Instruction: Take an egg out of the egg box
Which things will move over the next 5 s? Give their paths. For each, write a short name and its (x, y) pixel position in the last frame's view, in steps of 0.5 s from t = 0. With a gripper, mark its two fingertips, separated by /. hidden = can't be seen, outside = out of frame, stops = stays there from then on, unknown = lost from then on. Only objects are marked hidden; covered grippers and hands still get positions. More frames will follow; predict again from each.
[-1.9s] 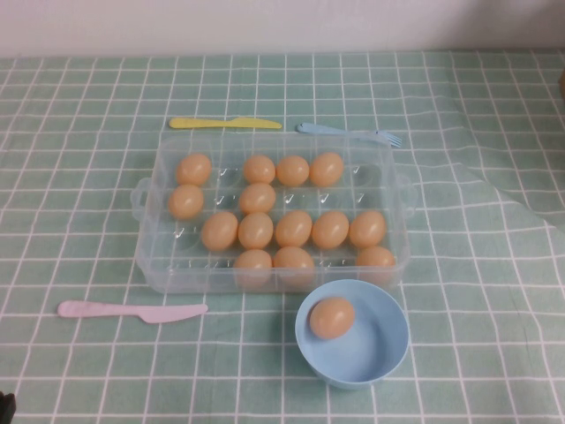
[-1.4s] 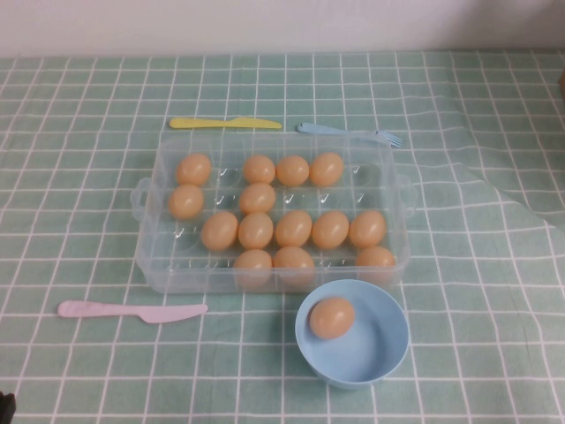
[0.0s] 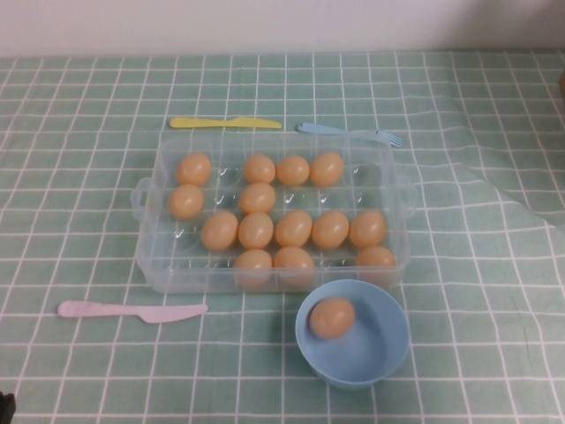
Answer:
brown egg: (367, 229) (367, 229) (367, 229) (367, 229) (367, 229) hidden (358, 193) (353, 190) (392, 308) (369, 328) (368, 335)
robot's right gripper: outside (422, 238)/(423, 238) (350, 223)/(378, 196) (351, 229)/(372, 197) (351, 239)/(371, 207) (351, 249)/(370, 218) (347, 219)/(362, 195) (325, 177)/(355, 157) (368, 313)/(405, 299) (347, 330)/(382, 320) (347, 338)/(384, 327)

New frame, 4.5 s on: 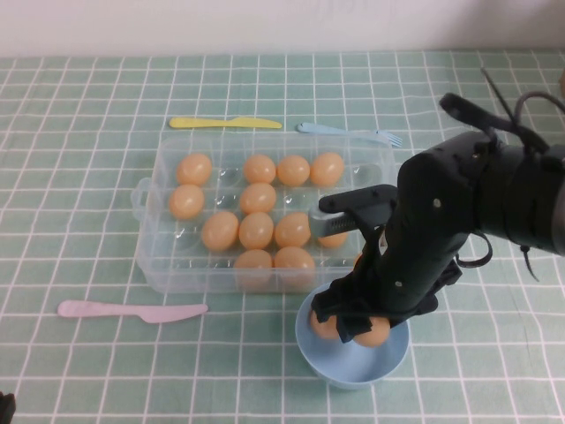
brown egg: (369, 328) (368, 335) (358, 361) (365, 360) stops
robot's right gripper: (347, 330)/(382, 320) (347, 338)/(384, 327) (344, 325)/(389, 311) (443, 281)/(444, 280) (552, 350)/(552, 350) (541, 317)/(541, 317) outside outside outside outside outside

